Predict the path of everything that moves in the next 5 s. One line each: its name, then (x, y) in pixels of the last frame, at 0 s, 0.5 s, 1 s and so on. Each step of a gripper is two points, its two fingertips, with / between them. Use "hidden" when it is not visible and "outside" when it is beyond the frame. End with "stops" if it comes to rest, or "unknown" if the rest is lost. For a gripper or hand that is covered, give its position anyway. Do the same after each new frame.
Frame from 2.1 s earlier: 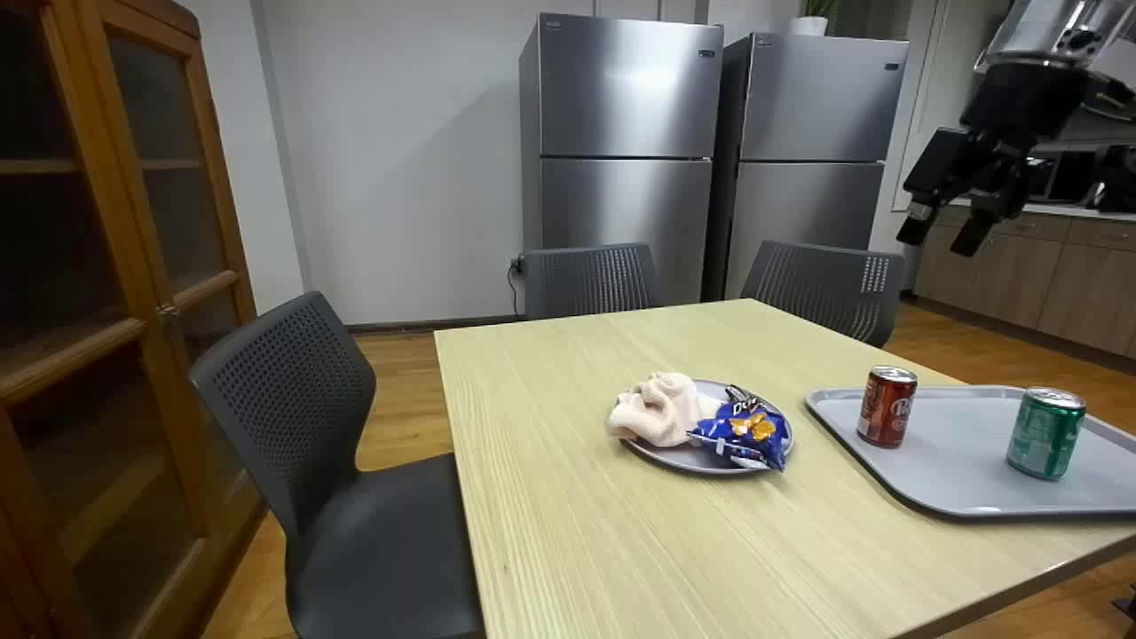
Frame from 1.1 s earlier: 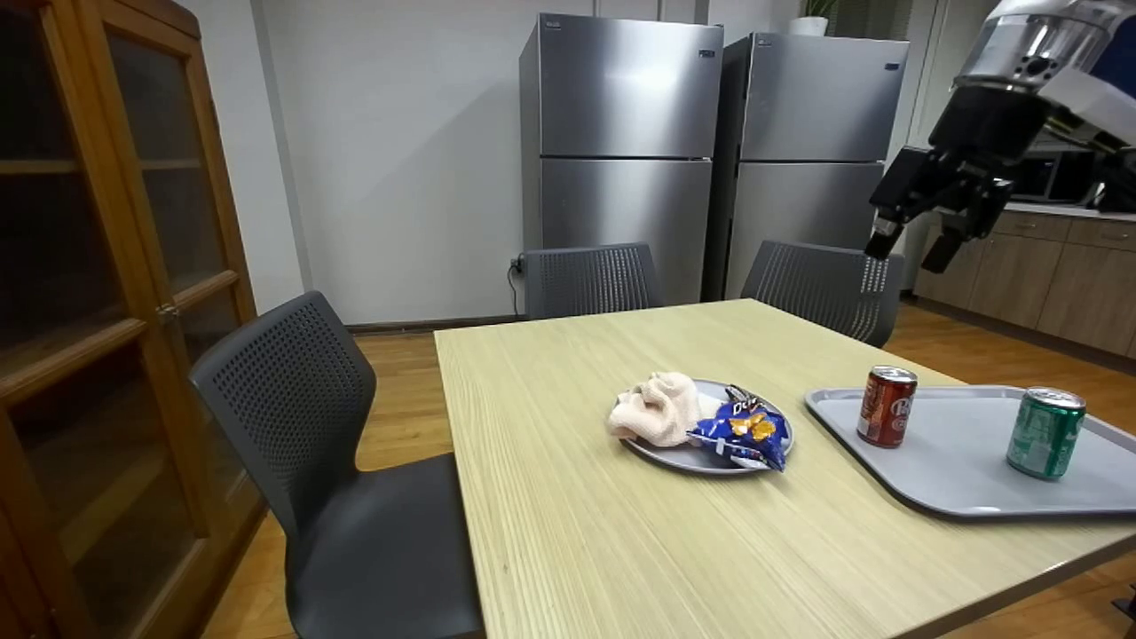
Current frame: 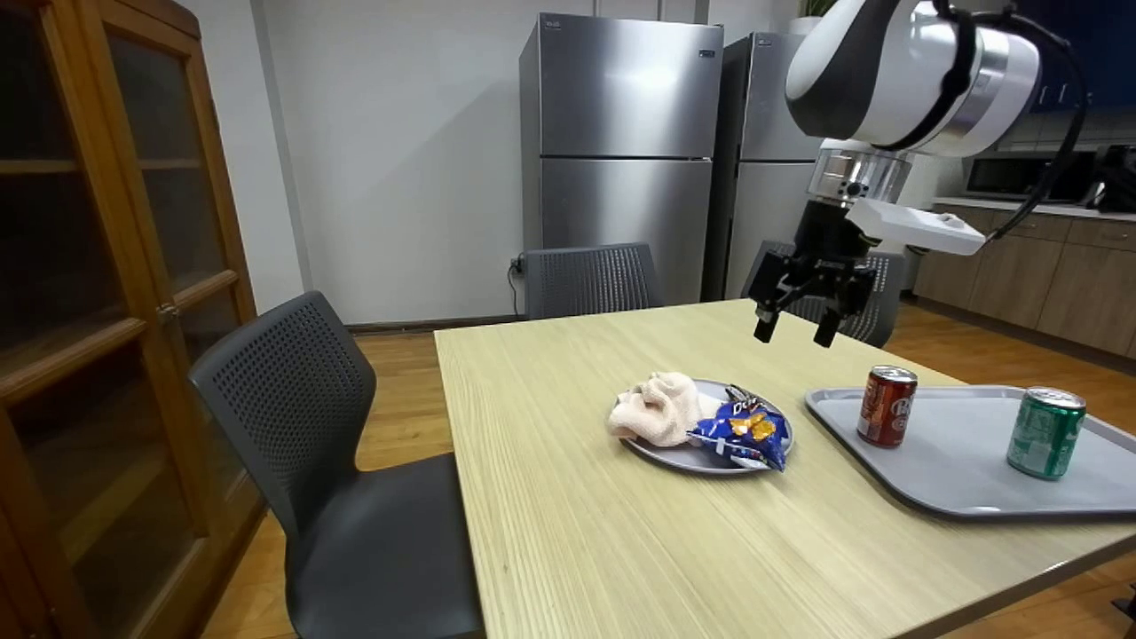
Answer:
blue Doritos chip bag: (740, 433) (740, 433) (740, 433) (740, 433) (739, 434) (738, 435) (737, 434) (735, 434) (734, 447) (736, 496) (725, 527)
gripper: (818, 344)/(765, 342) (801, 374)/(745, 368) (789, 392)/(733, 383) (780, 407)/(725, 398) (771, 415)/(728, 408) (753, 416)/(742, 414) (747, 413)/(747, 413) (736, 394)/(736, 394) (742, 424)/(742, 424) (747, 469)/(746, 469) (735, 498)/(735, 498)

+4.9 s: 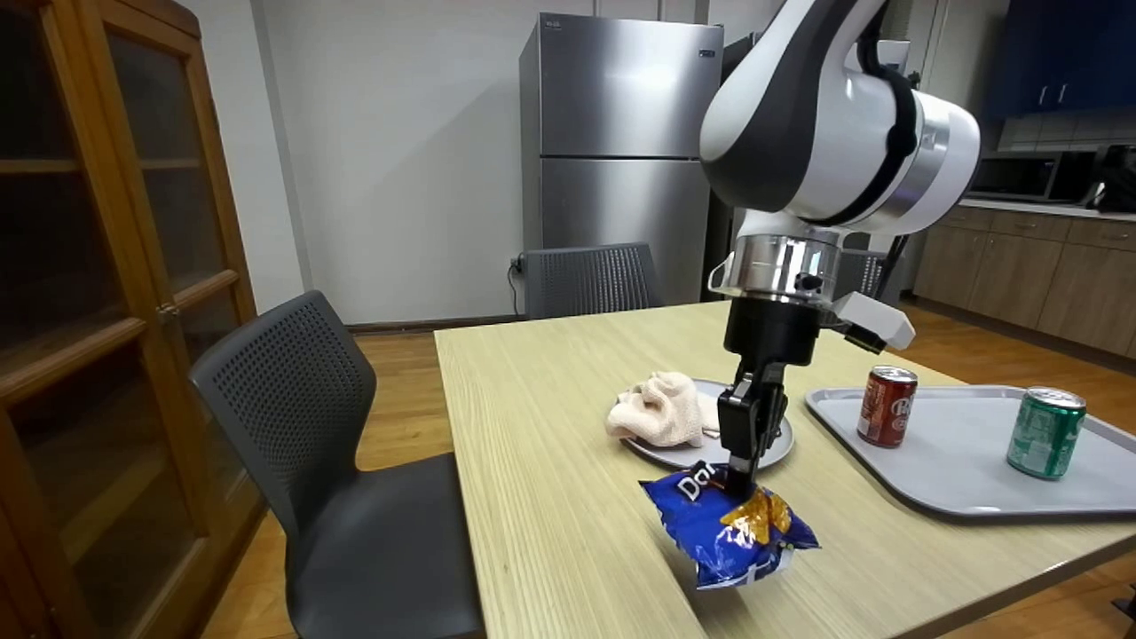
blue Doritos chip bag: (728, 525) (719, 534) (726, 554) stops
gripper: (738, 494)/(738, 494) (730, 501)/(730, 501) (735, 503)/(729, 512) (740, 450)/(726, 475) (754, 395)/(719, 410) (768, 374)/(725, 384) (768, 375)/(726, 385) (794, 374)/(749, 380) (786, 375)/(739, 378) (774, 382)/(726, 385) (772, 396)/(724, 398)

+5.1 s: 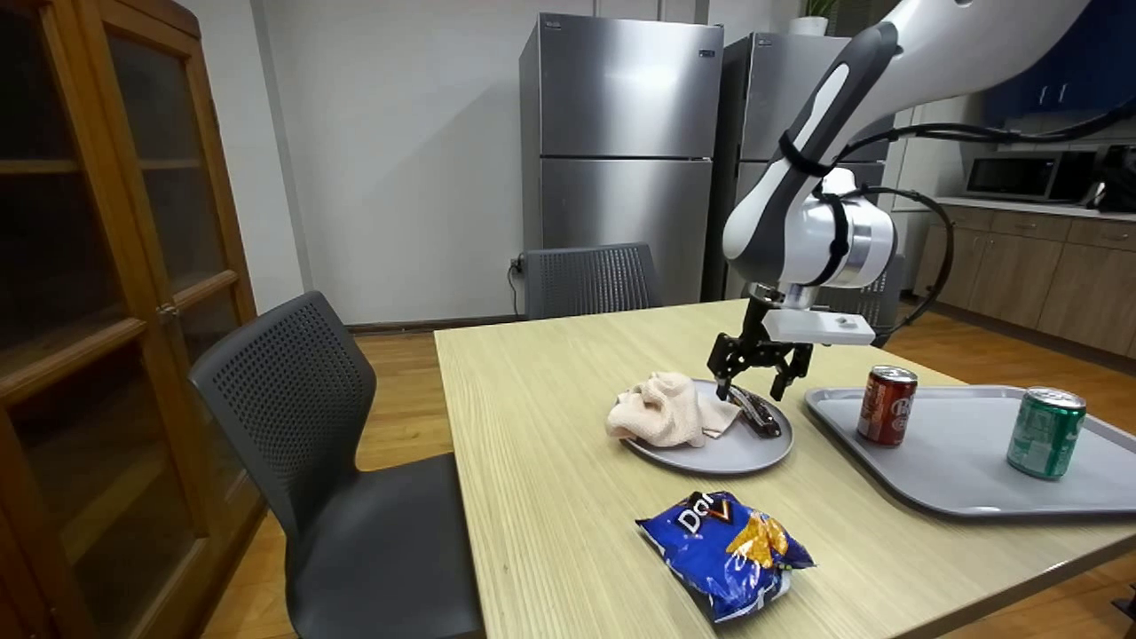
dark brown candy bar: (754, 412) (755, 412) (753, 412) (748, 405) (749, 398) (756, 396) (800, 422) (844, 448) (856, 465) (867, 482) (875, 508)
gripper: (772, 397)/(724, 399) (768, 400)/(725, 402) (752, 405)/(738, 406) (750, 404)/(743, 405) (739, 385)/(732, 386) (752, 389)/(745, 390) (789, 413)/(780, 413) (845, 442)/(835, 442) (861, 460)/(850, 459) (863, 473)/(852, 472) (872, 480)/(844, 478)

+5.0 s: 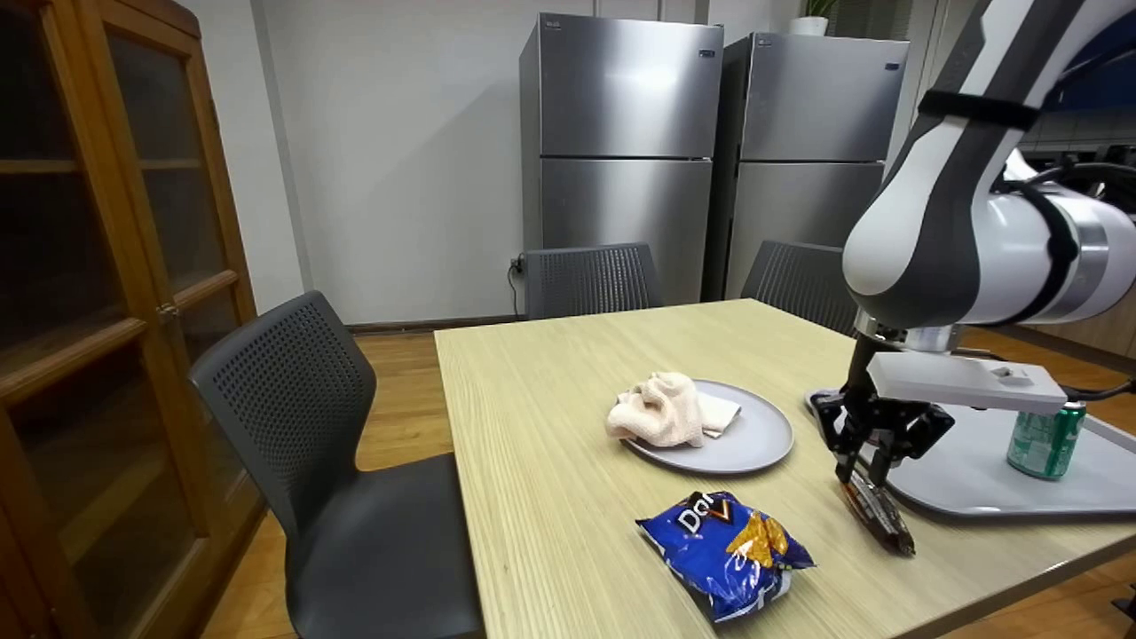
gripper: (872, 480)/(844, 478) (882, 461)/(813, 457) (854, 436)/(783, 433) (856, 439)/(785, 436) (856, 439)/(785, 436) (829, 415)/(762, 413) (781, 401)/(721, 400) (746, 403)/(690, 403) (725, 406)/(672, 406) (702, 402)/(650, 401) (691, 401)/(640, 401)

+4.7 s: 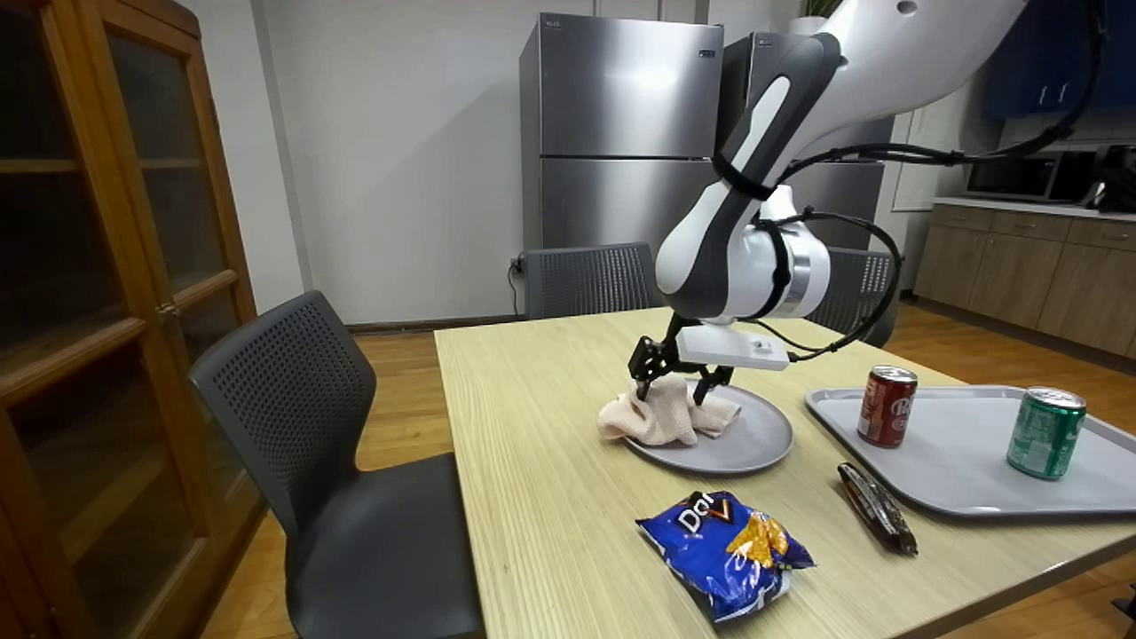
cream cloth: (664, 414) (665, 414) (666, 415) (667, 415) (669, 406) (669, 396) (660, 410) (642, 445) (630, 472) (622, 484) (613, 489)
gripper: (694, 400)/(642, 399) (689, 403)/(639, 402) (678, 408)/(644, 408) (661, 410)/(654, 410) (663, 398)/(658, 398) (672, 375)/(667, 376) (658, 383)/(652, 383) (644, 416)/(638, 417) (624, 439)/(618, 442) (617, 457)/(611, 459) (601, 465)/(595, 468)

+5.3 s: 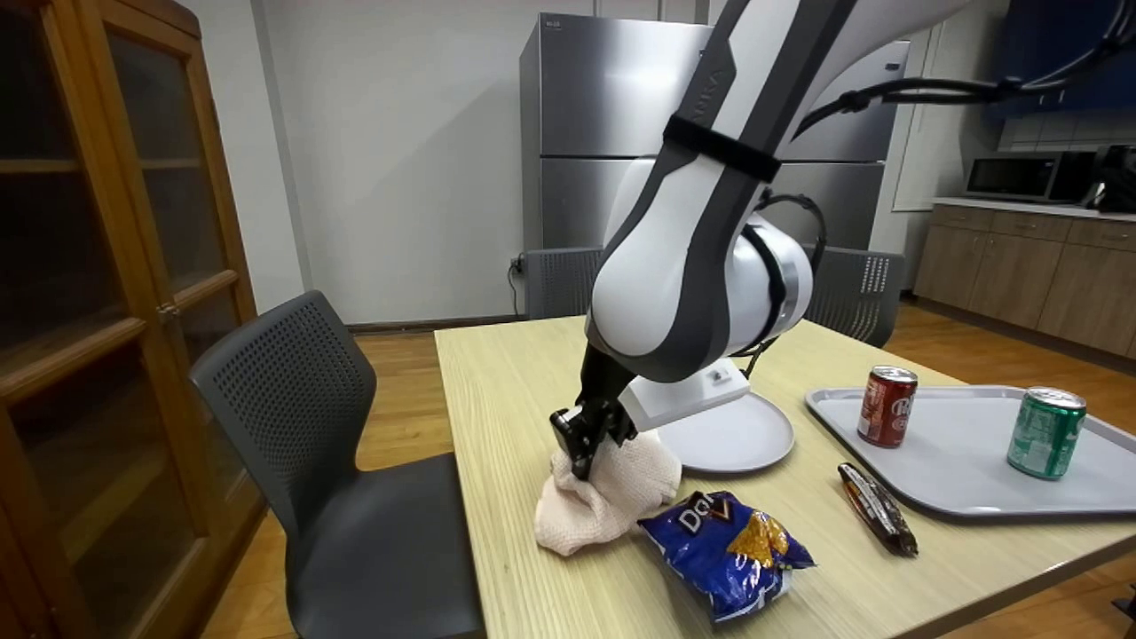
gripper: (598, 466)/(580, 475) (607, 442)/(557, 465) (641, 392)/(585, 412) (695, 362)/(636, 378) (743, 354)/(682, 366) (742, 360)/(681, 372) (733, 373)/(675, 387) (769, 373)/(712, 386) (815, 358)/(757, 369) (847, 353)/(795, 363) (878, 342)/(830, 353)

